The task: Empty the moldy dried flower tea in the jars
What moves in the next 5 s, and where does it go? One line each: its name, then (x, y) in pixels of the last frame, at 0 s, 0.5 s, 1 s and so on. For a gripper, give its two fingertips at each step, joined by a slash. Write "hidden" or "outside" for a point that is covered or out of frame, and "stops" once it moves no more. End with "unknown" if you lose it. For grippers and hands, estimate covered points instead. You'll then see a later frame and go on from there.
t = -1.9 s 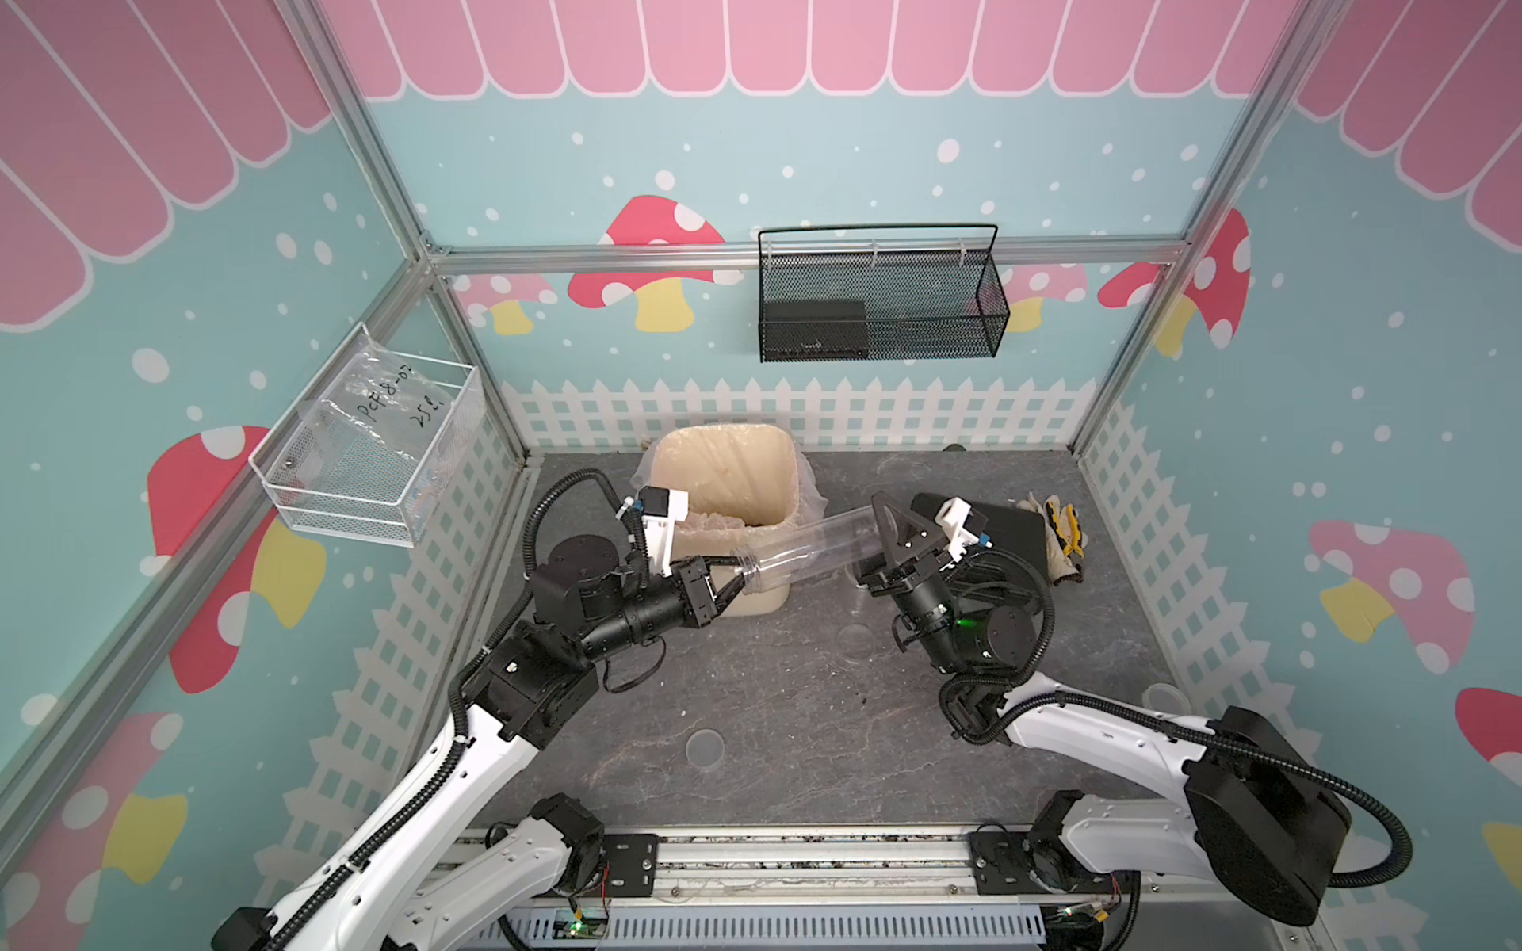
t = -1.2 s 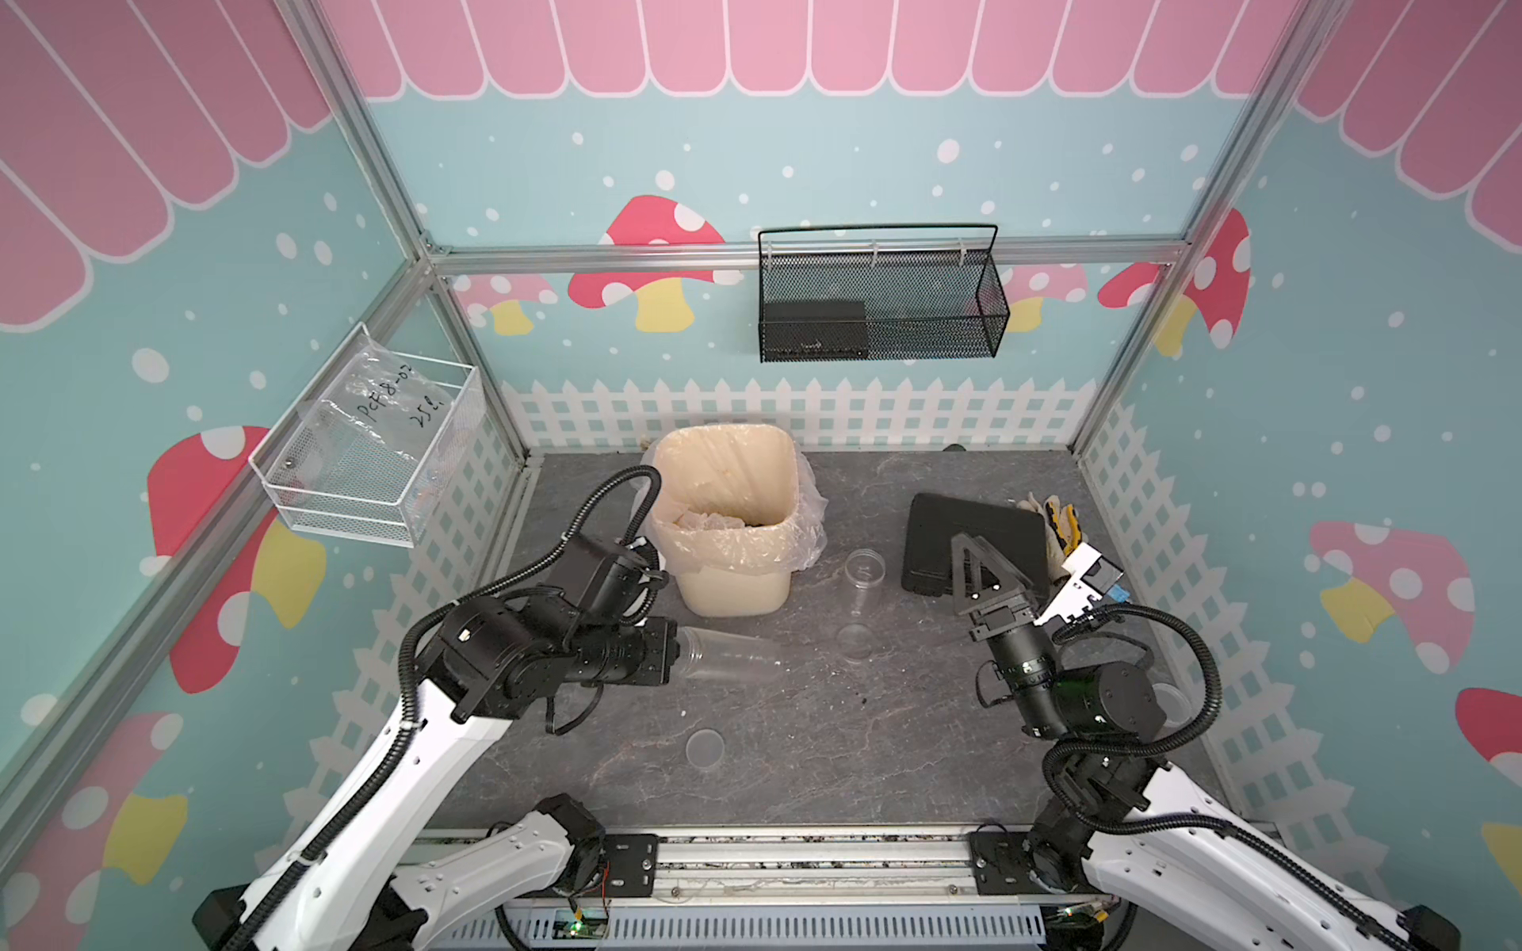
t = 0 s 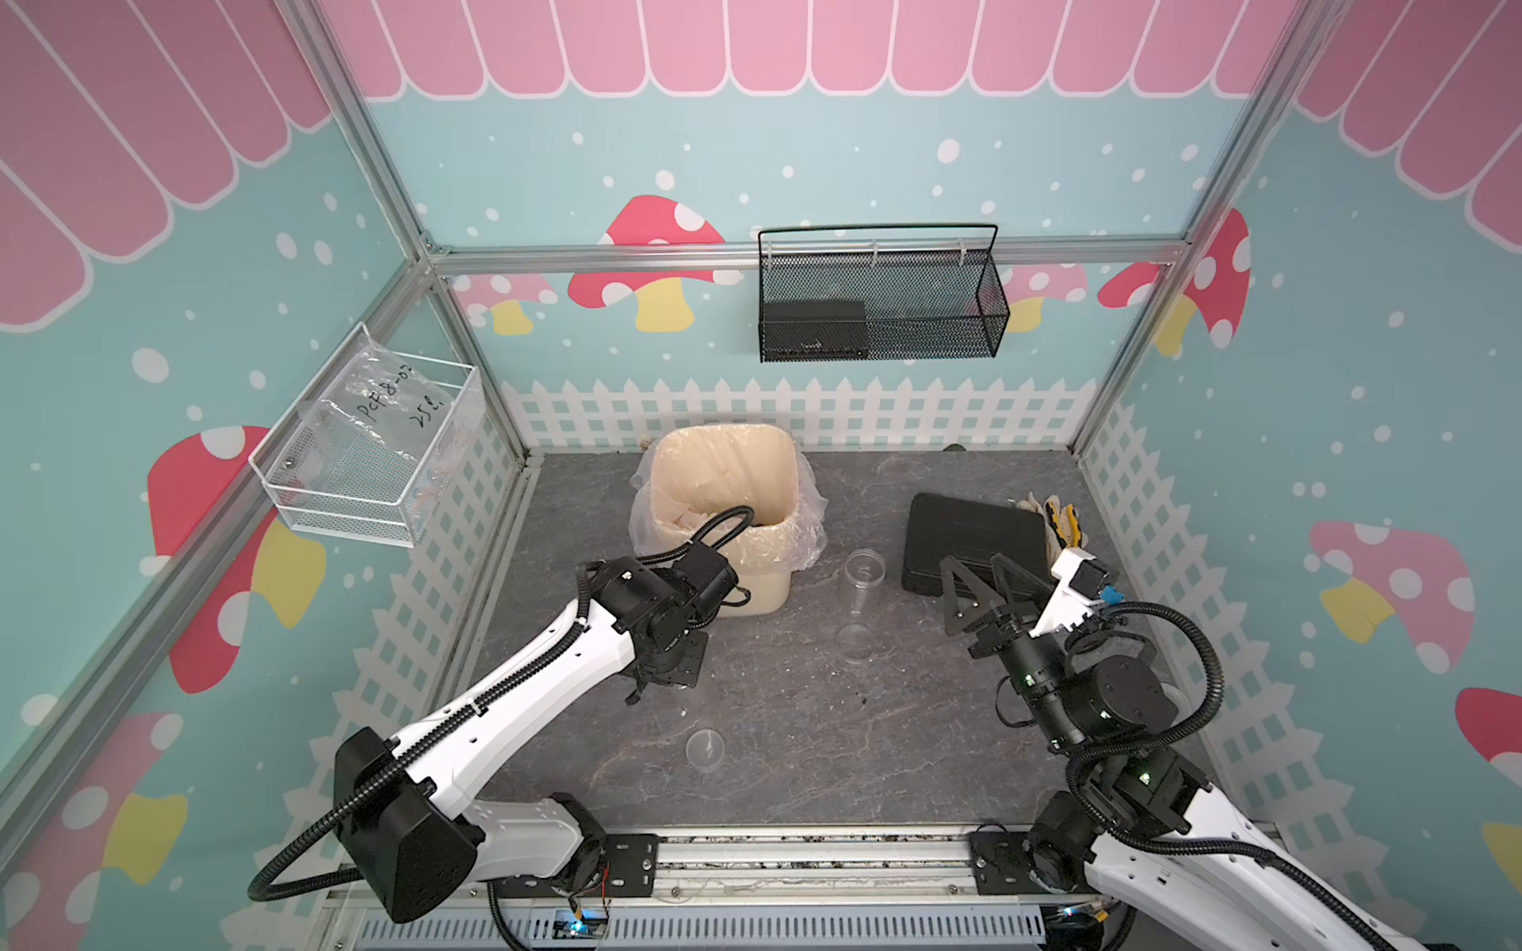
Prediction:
robot's left gripper: (662, 665)/(665, 666) (657, 662)/(682, 668) (653, 652)/(686, 659) (644, 629)/(697, 639) (669, 608)/(731, 633) (692, 611)/(749, 641) (700, 611)/(754, 645) (704, 615)/(757, 649) stops
robot's right gripper: (944, 559)/(990, 557) (943, 564)/(990, 562) (938, 570)/(992, 566) (953, 566)/(1019, 566) (1005, 557)/(1082, 577) (1058, 571)/(1122, 607) (1137, 612)/(1190, 671) (1143, 657)/(1187, 723) (1134, 678)/(1173, 739) (1141, 690)/(1168, 732) (1143, 694)/(1166, 732)

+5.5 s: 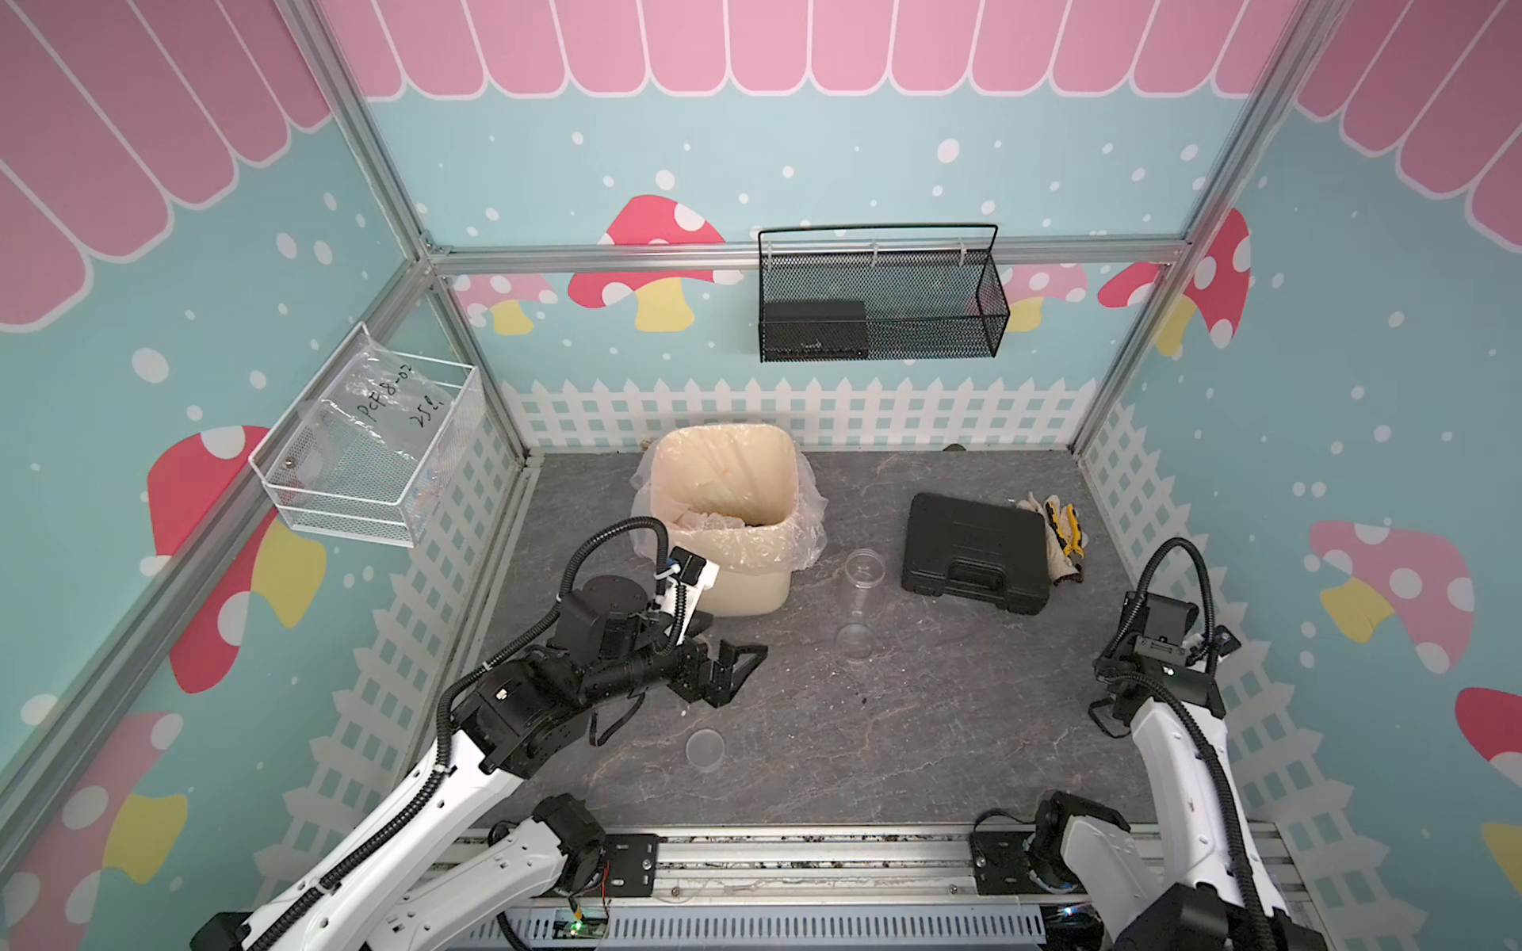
clear jar with dried flower tea: hidden hidden (1027, 559) (973, 562) (906, 566) (864, 583) (830, 599) (828, 603) (819, 610) (809, 618) (799, 625)
clear round jar lid: hidden hidden (1068, 549) (1014, 549) (947, 549) (898, 563) (856, 578) (856, 580) (851, 588) (844, 598) (837, 609)
robot's left gripper: (713, 620)/(765, 651) (714, 619)/(766, 650) (713, 619)/(765, 650) (725, 601)/(773, 642) (770, 592)/(811, 656) (802, 581)/(836, 658) (813, 575)/(844, 644) (814, 584)/(840, 632) (817, 588)/(839, 629) (799, 603)/(822, 643) (793, 604)/(814, 644)
robot's right gripper: (1133, 671)/(1160, 705) (1107, 609)/(1142, 634) (1044, 559)/(1076, 566) (992, 558)/(1015, 550) (924, 569)/(939, 552) (871, 594)/(881, 572) (842, 608)/(850, 582) (842, 609)/(850, 583) (839, 610)/(848, 583) (839, 597)/(859, 558) (823, 597)/(846, 569)

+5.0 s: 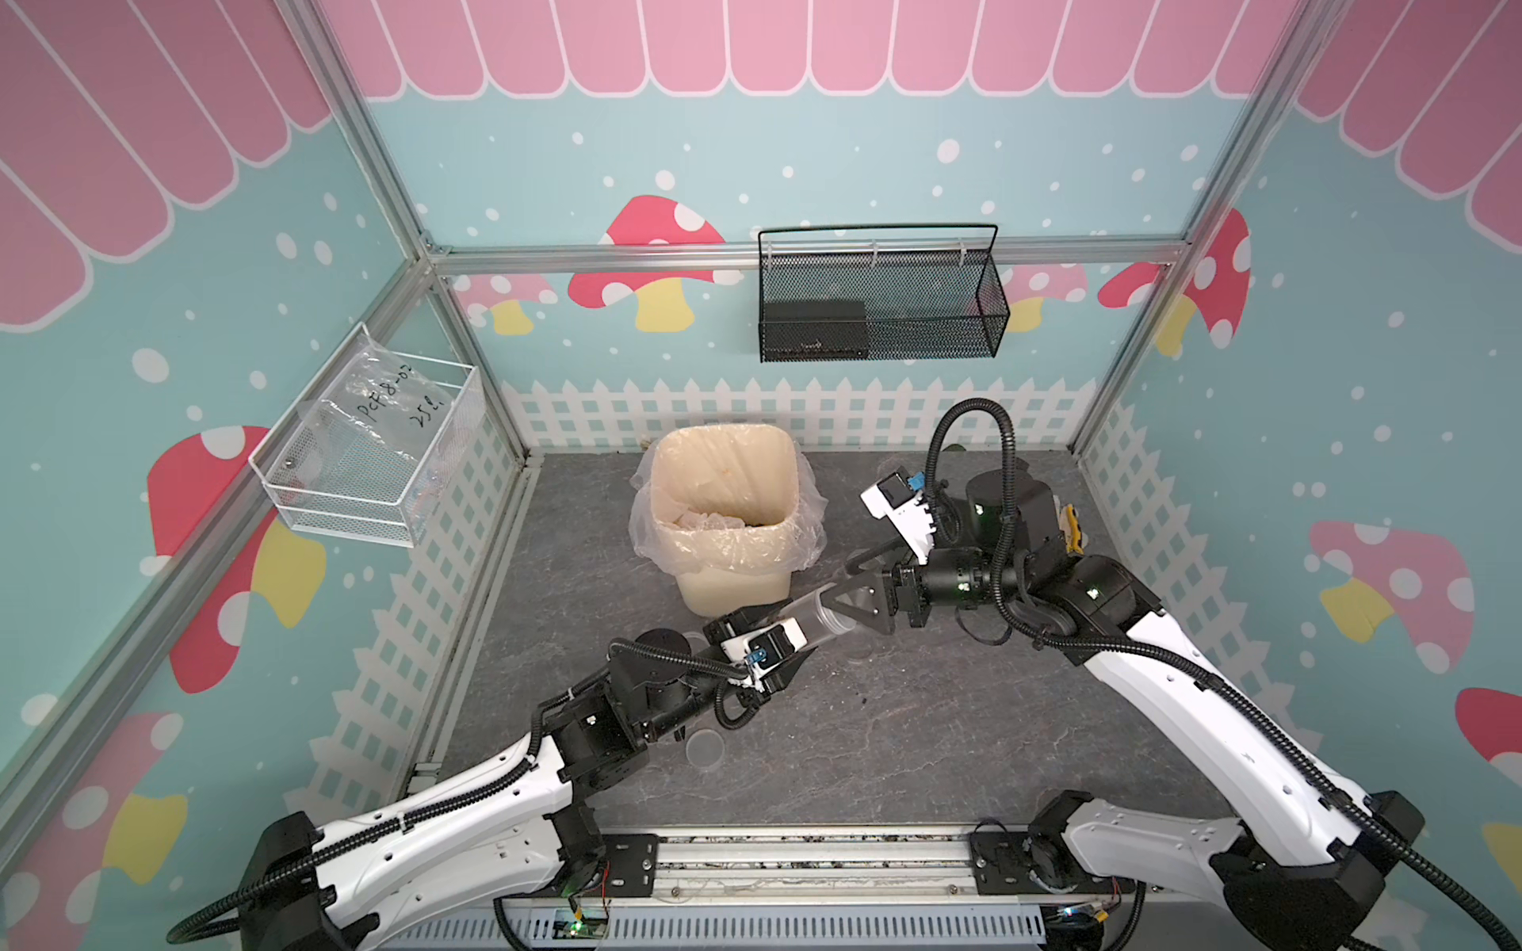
clear jar with dried flower tea: (799, 625) (799, 625) (801, 627) (803, 626) (791, 611) (784, 602) (787, 602) (787, 605) (791, 610) (789, 607) (781, 599)
clear round jar lid: (837, 609) (835, 607) (835, 608) (833, 607) (820, 591) (815, 580) (819, 580) (820, 586) (822, 591) (819, 587) (815, 578)
robot's left gripper: (793, 604)/(814, 644) (791, 602)/(812, 641) (791, 607)/(812, 647) (805, 624)/(821, 665) (785, 594)/(807, 634) (778, 575)/(802, 612) (774, 574)/(798, 609) (781, 585)/(803, 624) (804, 616)/(816, 659) (782, 591)/(802, 630) (777, 577)/(798, 616)
robot's right gripper: (823, 597)/(846, 569) (826, 614)/(843, 586) (824, 622)/(833, 598) (827, 629)/(827, 590) (836, 610)/(850, 537) (819, 579)/(846, 548) (803, 593)/(826, 572) (808, 603)/(819, 575) (822, 627)/(820, 584) (824, 613)/(839, 539) (811, 580)/(842, 551)

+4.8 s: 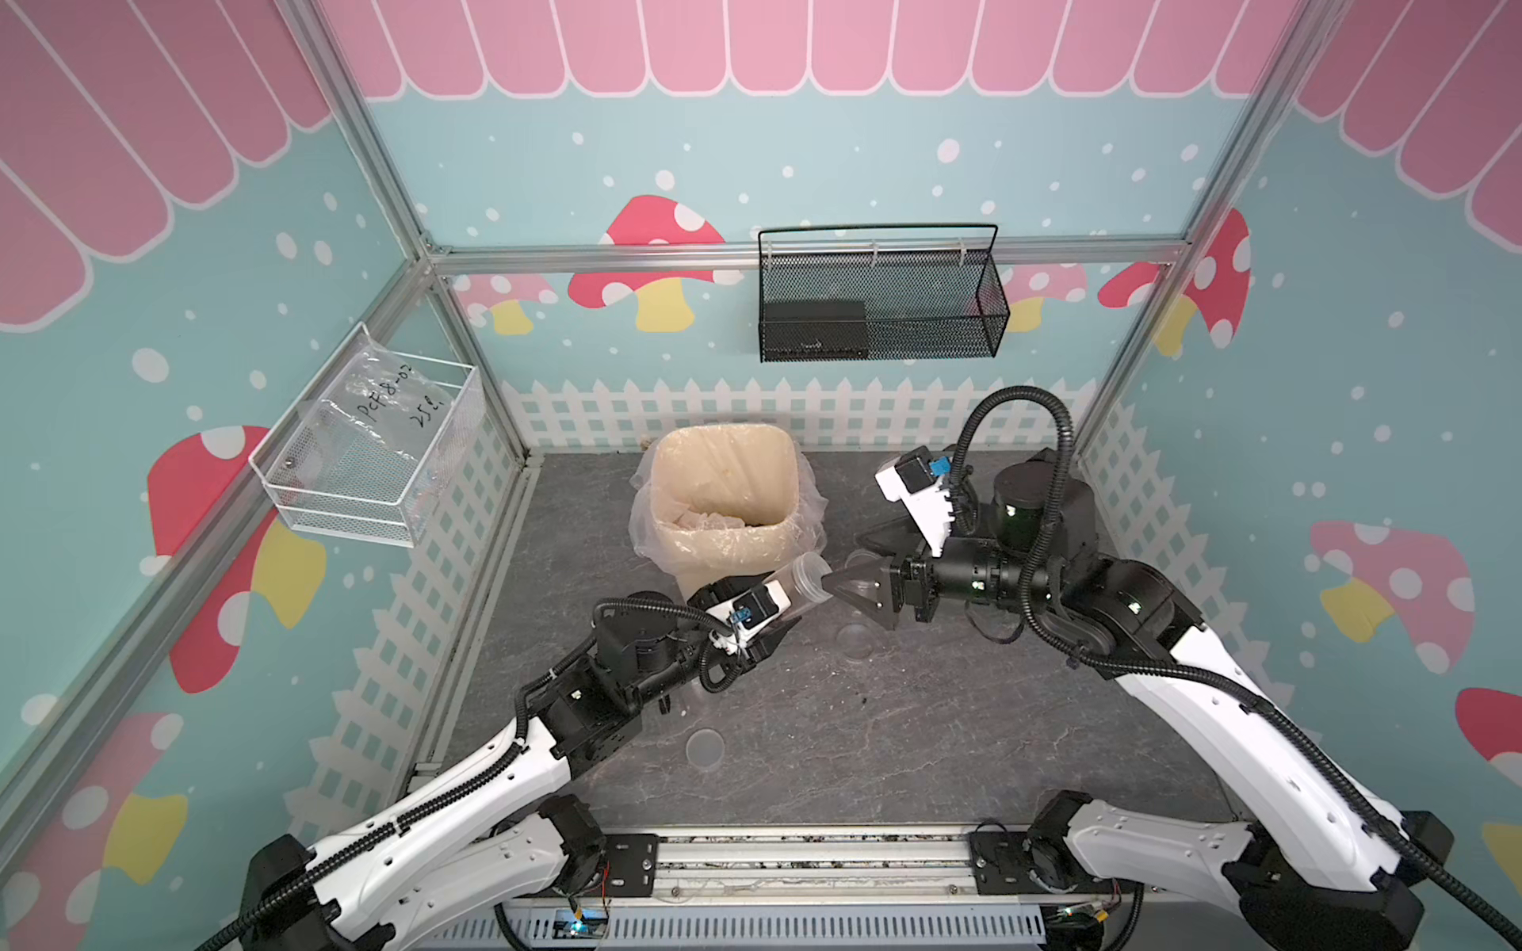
clear round jar lid: (813, 575) (818, 582) (820, 586) (831, 601) (828, 603) (818, 588) (818, 589) (820, 596) (822, 606) stops
robot's left gripper: (776, 577)/(798, 616) (778, 579)/(799, 618) (778, 583)/(799, 622) (793, 610)/(809, 651) (782, 597)/(801, 637) (775, 582)/(795, 620) (773, 584)/(793, 623) stops
robot's right gripper: (824, 580)/(853, 540) (804, 582)/(829, 561) (806, 593)/(820, 569) (819, 609)/(818, 577) (815, 598)/(826, 533) (815, 604)/(844, 567) (803, 603)/(826, 578) (804, 613)/(815, 587) (816, 630)/(810, 587) (825, 643)/(821, 559) (820, 599)/(848, 562)

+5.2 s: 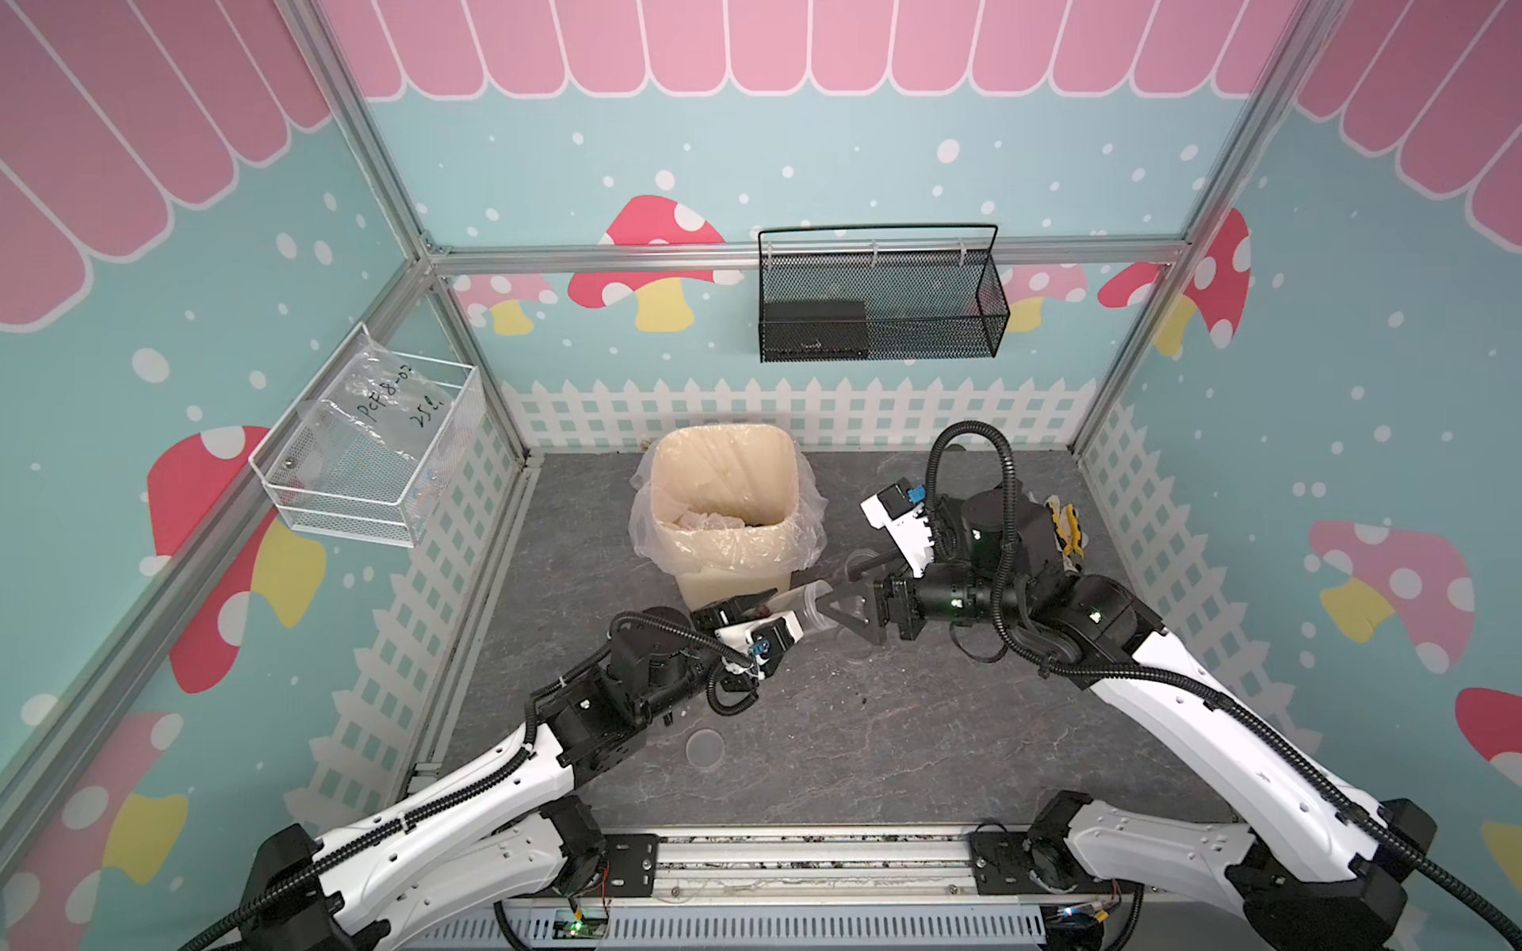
clear round jar lid: (821, 606) (821, 606) (822, 608) (820, 607) (818, 609) (818, 611) (818, 611) (816, 607) (820, 604) (853, 606) (869, 623)
robot's right gripper: (818, 603)/(848, 576) (810, 609)/(828, 594) (817, 626)/(824, 588) (818, 626)/(814, 582) (840, 658)/(851, 577) (831, 595)/(862, 562) (806, 620)/(828, 604) (808, 624)/(821, 601) (820, 624)/(819, 580) (846, 621)/(855, 579) (852, 644)/(871, 623)

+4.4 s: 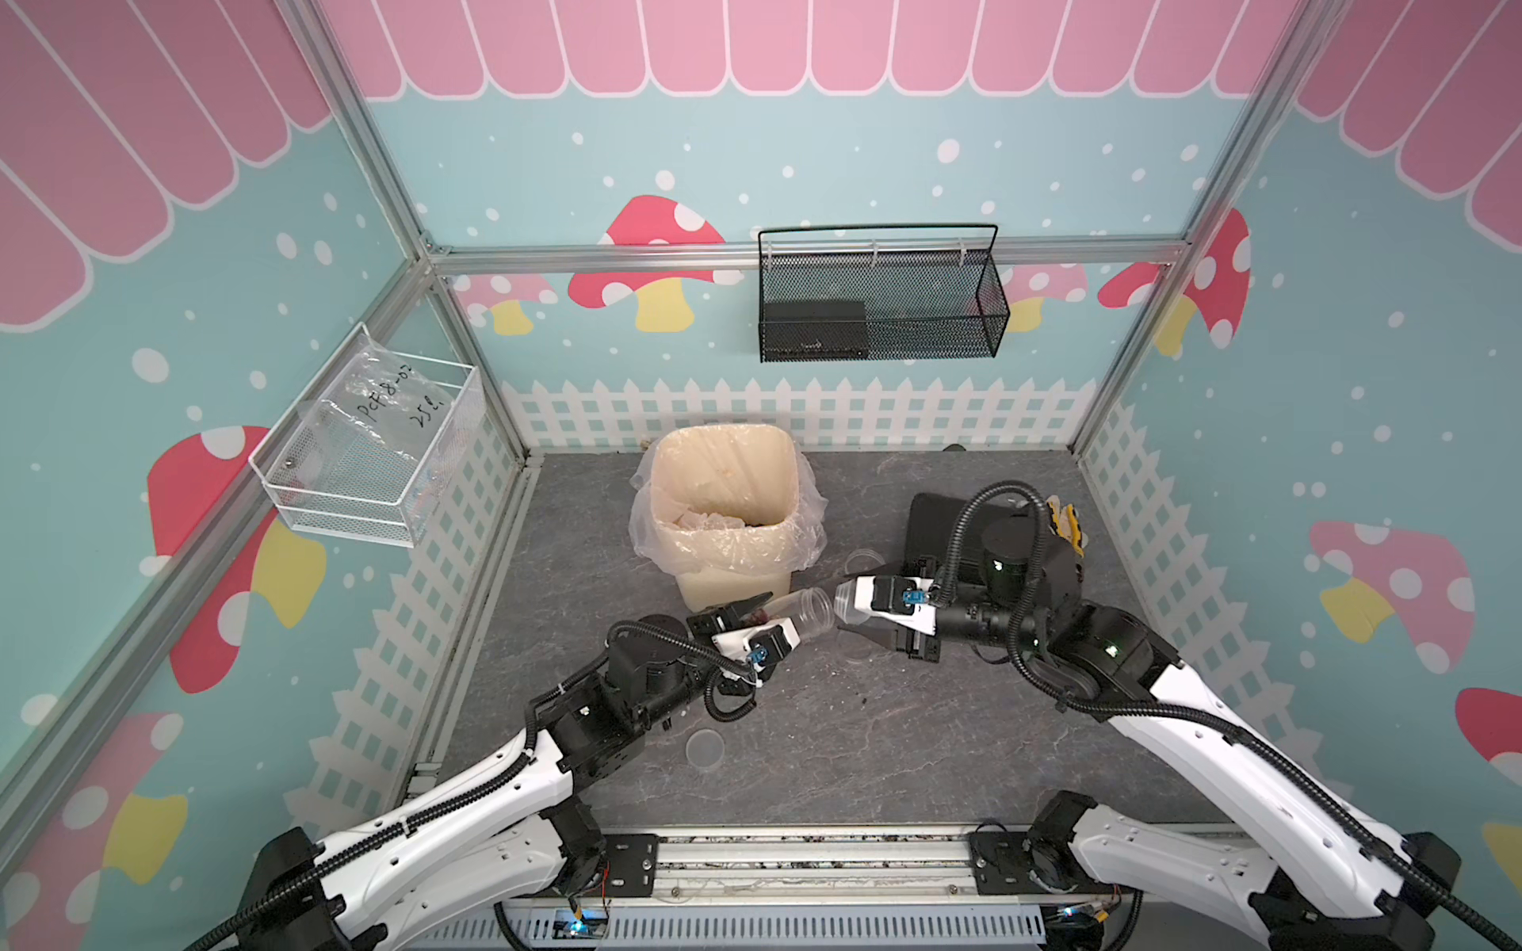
clear jar with dried flower tea: (782, 623) (782, 623) (782, 623) (782, 623) (782, 625) (782, 625) (782, 625) (782, 623) (770, 583) (744, 508) (733, 477)
clear round jar lid: (849, 604) (868, 613) (872, 661) (880, 694) (880, 714) (881, 726) stops
robot's left gripper: (772, 597)/(789, 636) (773, 598)/(790, 637) (773, 598)/(790, 637) (773, 600)/(790, 639) (774, 600)/(790, 639) (774, 601)/(790, 640) (774, 602)/(790, 640) (774, 601)/(790, 640) (764, 570)/(786, 610) (713, 486)/(739, 524) (686, 452)/(703, 490)
robot's right gripper: (840, 623)/(845, 580) (852, 632)/(870, 608) (859, 683)/(880, 670) (869, 709)/(895, 697) (870, 724)/(900, 713) (867, 730)/(902, 718) (883, 732)/(922, 720) (875, 725)/(916, 713) (862, 684)/(903, 672) (868, 624)/(914, 606) (870, 627)/(927, 606)

